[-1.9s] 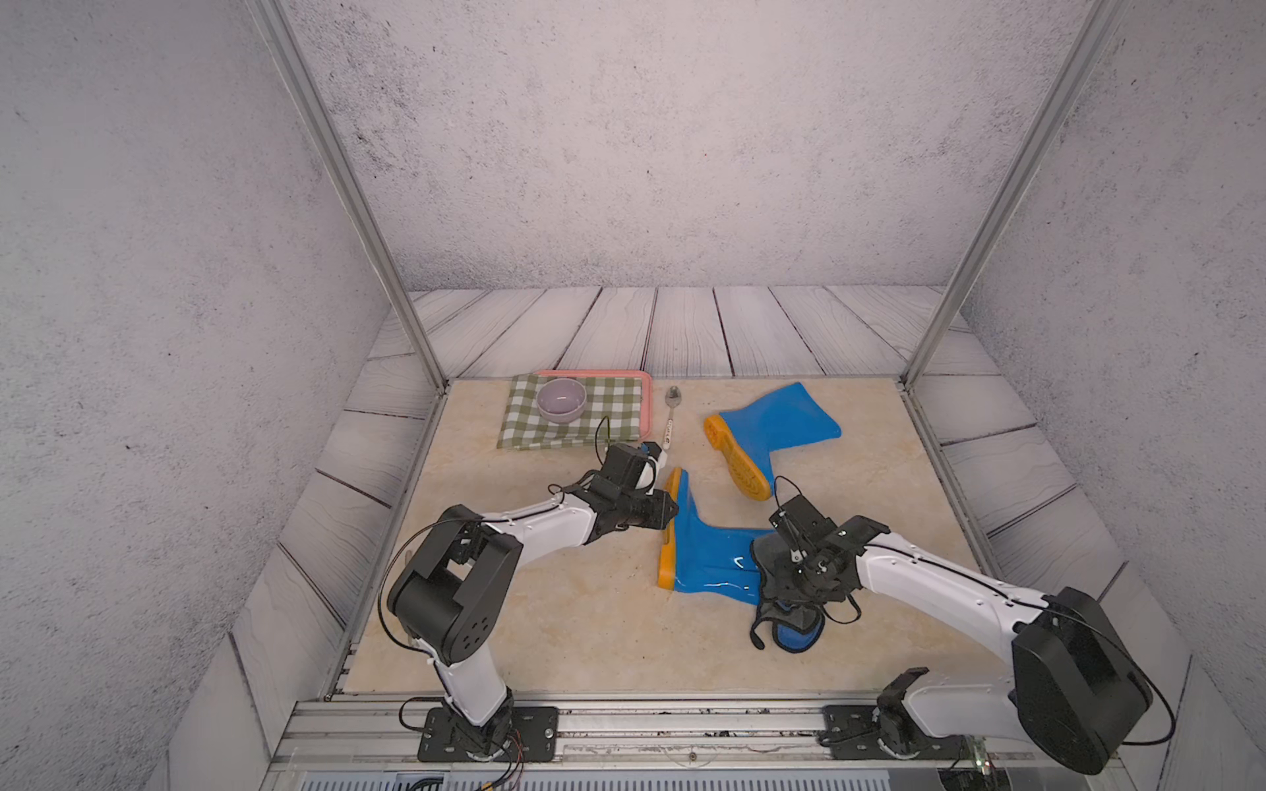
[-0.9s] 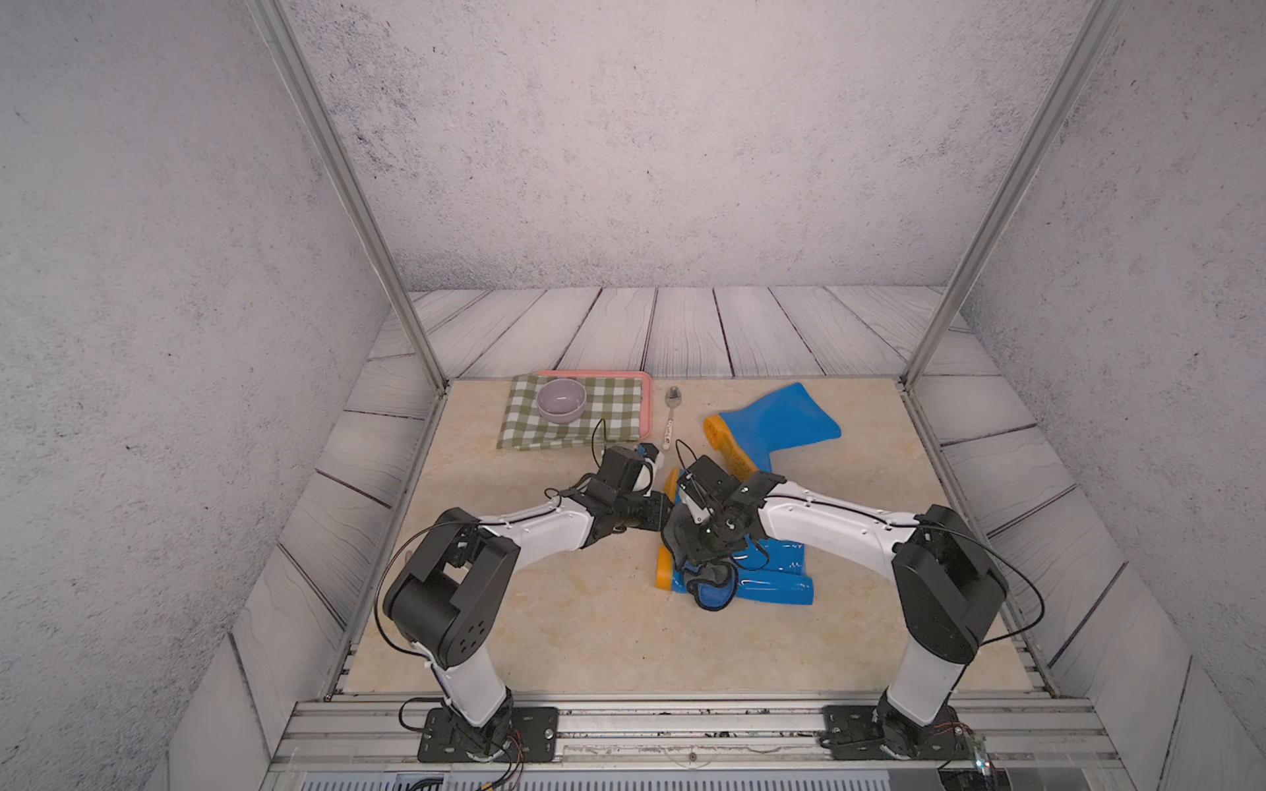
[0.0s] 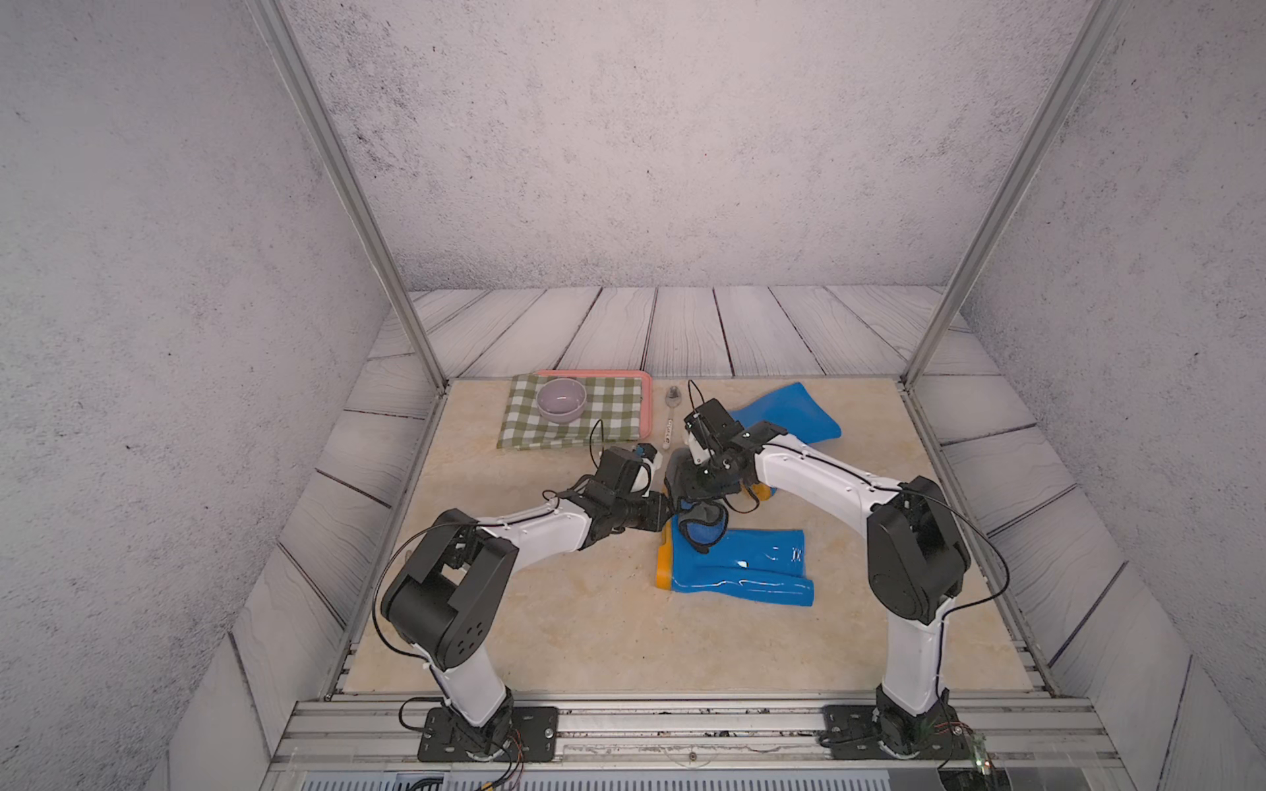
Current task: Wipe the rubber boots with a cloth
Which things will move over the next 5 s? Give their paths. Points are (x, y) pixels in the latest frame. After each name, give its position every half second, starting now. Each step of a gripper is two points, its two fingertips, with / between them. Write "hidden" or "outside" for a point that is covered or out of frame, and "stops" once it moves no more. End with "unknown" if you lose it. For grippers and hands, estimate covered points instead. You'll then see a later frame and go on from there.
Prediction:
grey and blue cloth: (696, 498) (694, 473) (696, 471) (703, 488) (709, 505) (738, 512) (801, 534) (756, 477) (713, 501) (703, 541) (728, 573)
robot's right gripper: (685, 493)/(691, 493) (684, 467)/(690, 467) (686, 466)/(691, 466) (685, 476)/(690, 477) (698, 508)/(703, 510) (736, 521)/(742, 522) (804, 540)/(811, 541) (756, 472)/(762, 473) (697, 488)/(703, 489) (687, 542)/(693, 542) (700, 574)/(706, 573)

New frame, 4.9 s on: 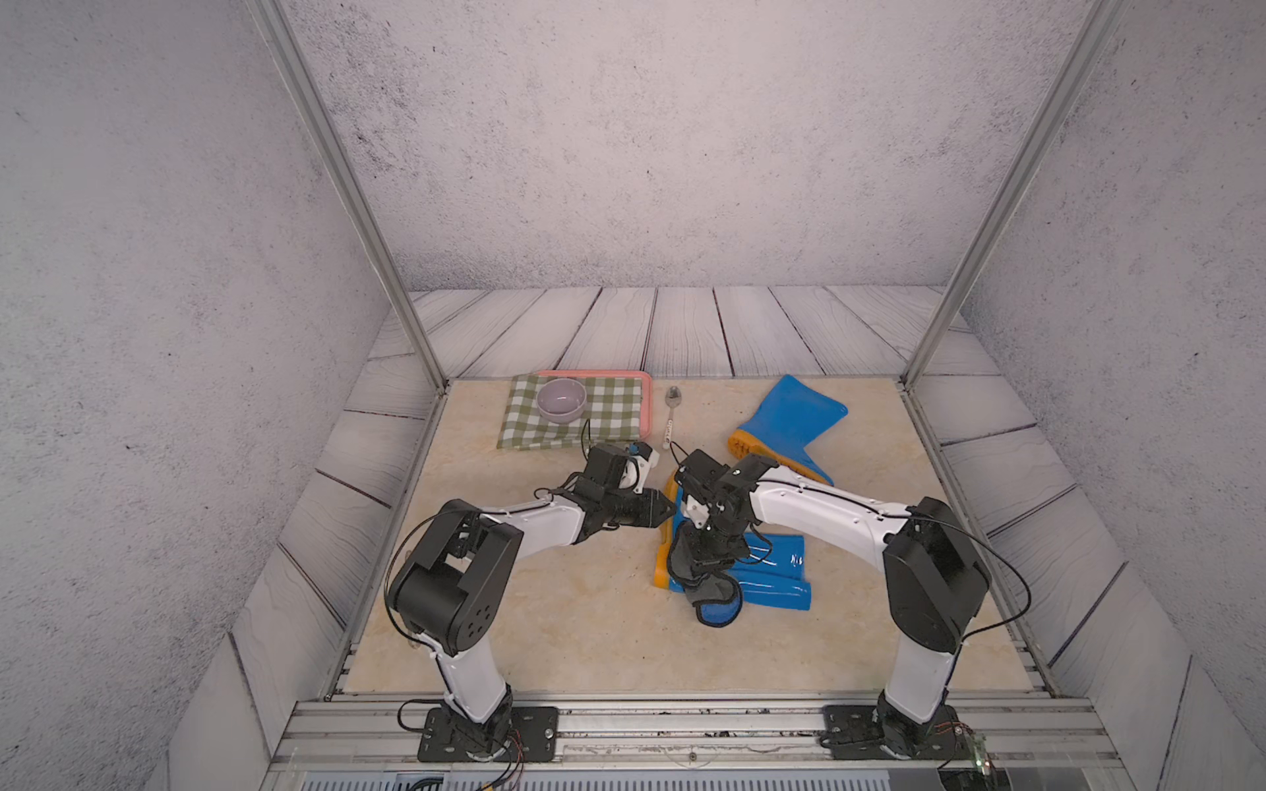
grey and blue cloth: (704, 573) (825, 570) (857, 591) (876, 620) (896, 649) (898, 651) (898, 651) (898, 651) (898, 651) (893, 645) (894, 618)
robot's right gripper: (694, 574)/(700, 573) (821, 561)/(828, 563) (850, 582)/(881, 599) (849, 547)/(890, 573) (904, 565)/(964, 603) (859, 520)/(909, 551) (837, 600)/(881, 637) (874, 597)/(925, 638) (868, 612)/(915, 650) (856, 602)/(881, 622) (870, 592)/(876, 597)

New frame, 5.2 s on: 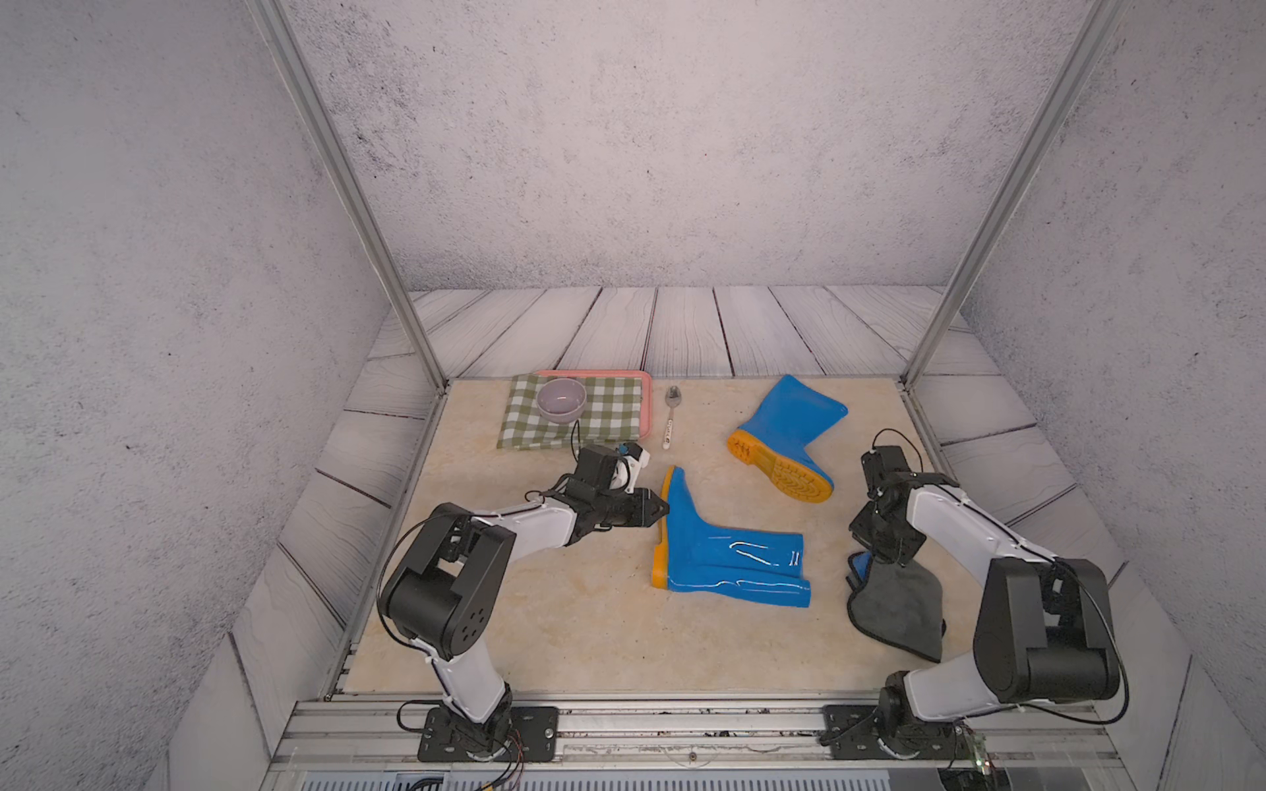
blue rubber boot: (720, 550) (720, 550) (720, 550) (720, 550) (720, 549) (717, 542) (707, 512) (704, 487) (684, 477) (673, 462) (695, 433)
robot's left gripper: (658, 510)/(666, 510) (660, 510)/(667, 510) (659, 510)/(667, 510) (659, 510)/(667, 510) (660, 510)/(667, 510) (658, 510)/(666, 510) (614, 524)/(630, 522) (593, 520)/(611, 516) (607, 498)/(625, 493) (629, 500)/(644, 494) (653, 490)/(668, 485)
robot's right gripper: (876, 549)/(884, 555) (882, 513)/(924, 534) (805, 573)/(842, 598) (786, 595)/(815, 631) (780, 582)/(804, 617) (796, 575)/(798, 577) (772, 492)/(775, 492) (749, 438)/(751, 436) (713, 418)/(715, 416) (691, 390)/(692, 388) (700, 359)/(702, 357)

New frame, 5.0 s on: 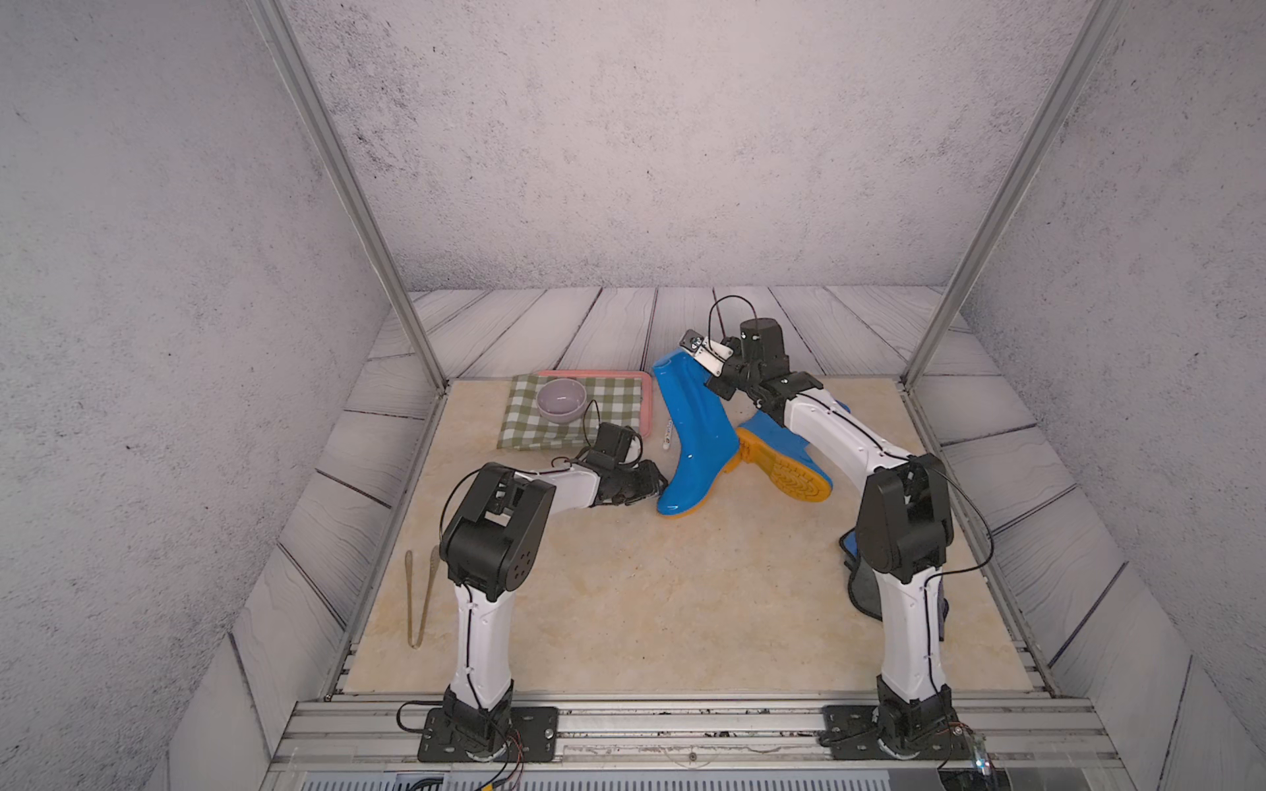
blue rubber boot: (696, 431) (705, 429) (713, 426) stops
blue rubber boot: (791, 437) (796, 432) (799, 429) (799, 429) (799, 429) (799, 429) (799, 429) (795, 427) (800, 423) (821, 428) (841, 461)
robot's left gripper: (654, 489)/(668, 484) (660, 479)/(675, 474) (670, 483)/(685, 478) (672, 485)/(687, 481) (666, 491)/(682, 486) (646, 501)/(662, 497) (635, 501)/(650, 496) (631, 499)/(646, 493) (630, 499)/(645, 493) (624, 508)/(639, 503) (615, 515)/(632, 509)
robot's right gripper: (701, 357)/(702, 355) (708, 346)/(709, 344) (729, 372)/(743, 358) (748, 391)/(774, 371) (786, 396)/(832, 383) (868, 405)/(900, 432) (847, 402)/(860, 435) (832, 391)/(839, 411) (840, 405)/(841, 407) (836, 364)/(837, 365) (854, 394)/(855, 395)

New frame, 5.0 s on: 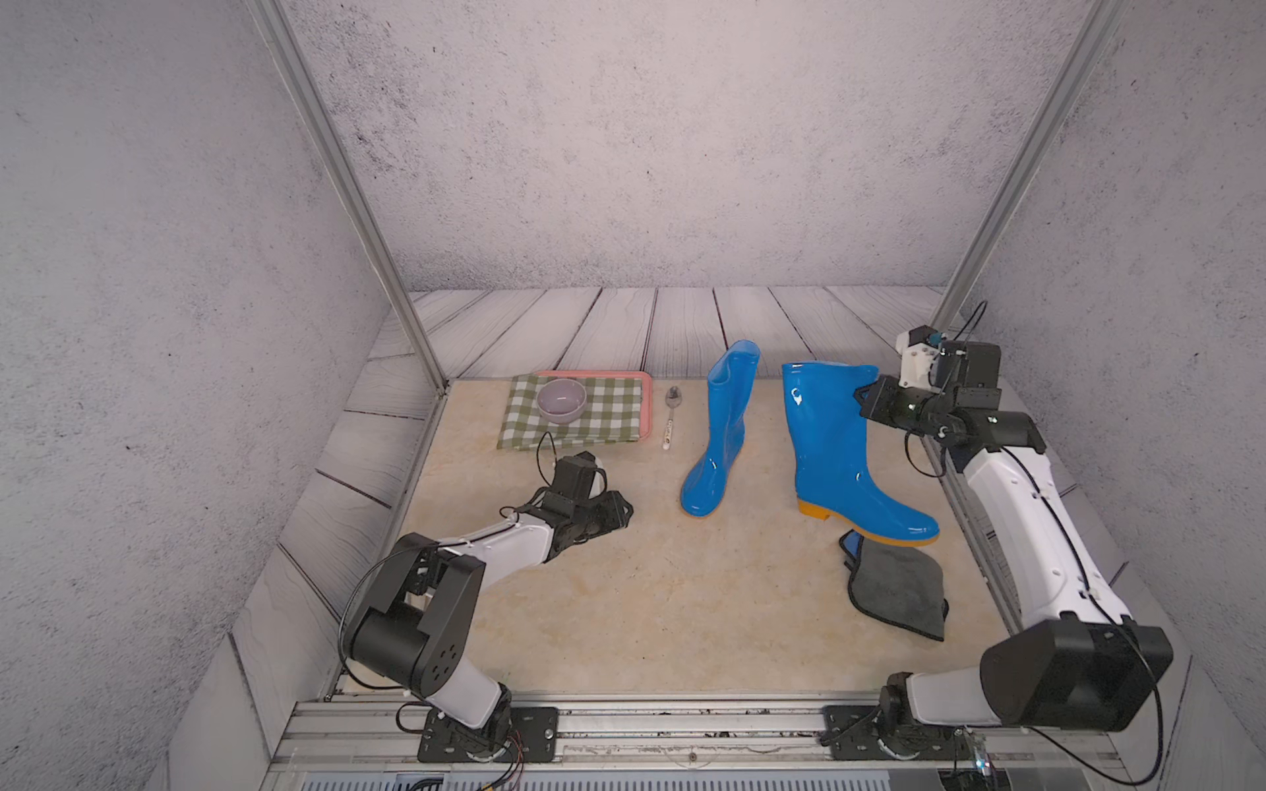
blue rubber boot: (843, 459) (815, 492) (787, 526) (758, 559) (745, 567) (737, 568) (728, 568) (713, 568) (705, 576) (699, 587) (688, 592)
robot's left gripper: (616, 514)/(632, 509) (614, 515)/(631, 510) (604, 513)/(624, 508) (592, 514)/(615, 508) (586, 516)/(610, 510) (614, 521)/(638, 516) (632, 525)/(655, 519) (633, 534)/(656, 530) (648, 541)/(649, 541) (629, 567)/(630, 566) (609, 583)/(610, 583)
robot's right gripper: (854, 392)/(856, 393) (825, 432)/(826, 432) (793, 477)/(794, 477) (749, 527)/(750, 527) (722, 527)/(723, 527) (716, 522)/(717, 522) (691, 522)/(693, 521) (669, 516)/(670, 515) (663, 524)/(677, 519) (682, 477)/(703, 463) (757, 497)/(787, 492)

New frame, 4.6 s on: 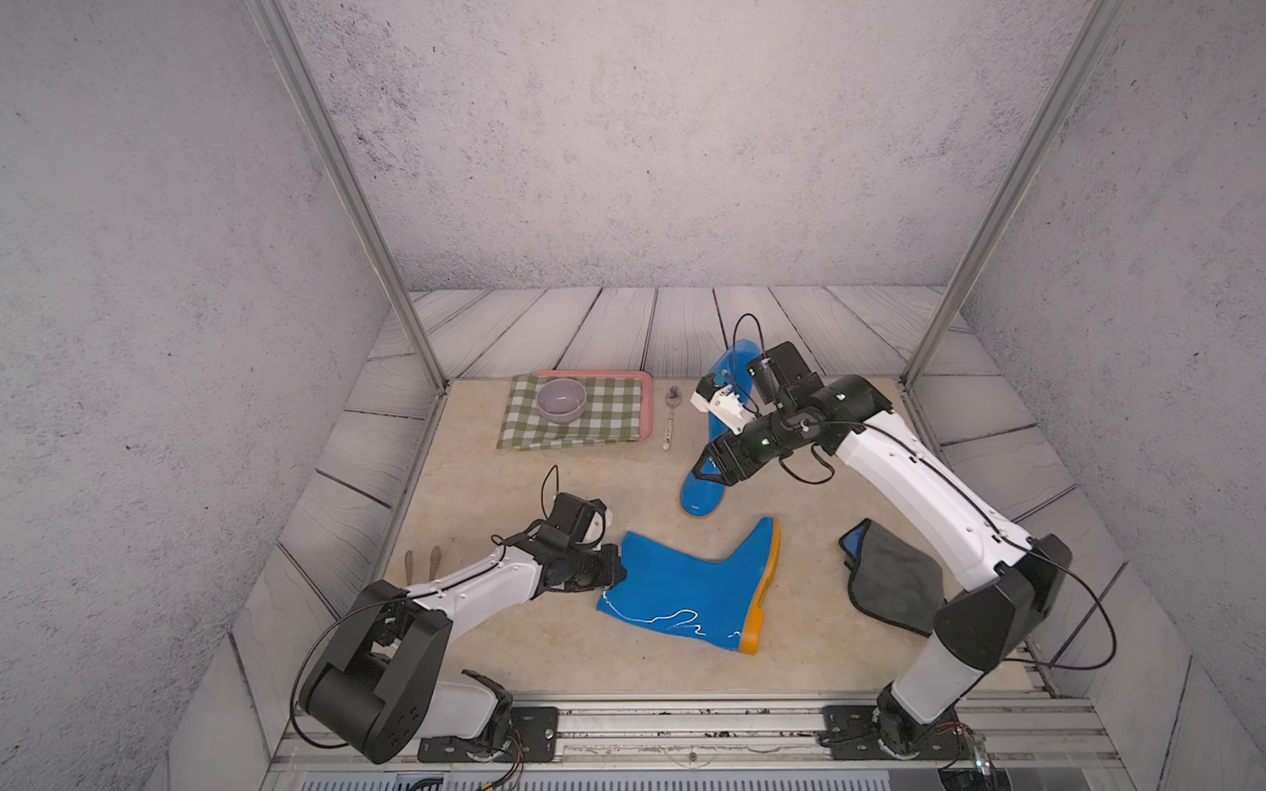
grey and blue cloth: (894, 579) (894, 579) (894, 579) (894, 579) (894, 579) (894, 579) (894, 579) (894, 579) (888, 573) (870, 557) (790, 536)
robot's left gripper: (623, 574)/(624, 574) (604, 585)/(606, 585) (605, 589)/(605, 588) (605, 587)/(606, 587) (593, 587)/(609, 582) (580, 590)/(595, 585) (592, 582)/(597, 581) stops
robot's right gripper: (693, 474)/(715, 459) (761, 514)/(791, 511) (742, 531)/(768, 538) (728, 526)/(752, 536) (720, 503)/(745, 511) (783, 524)/(814, 535) (823, 556)/(858, 573) (858, 573)/(899, 600) (868, 567)/(903, 594) (867, 560)/(869, 562) (805, 492)/(808, 493)

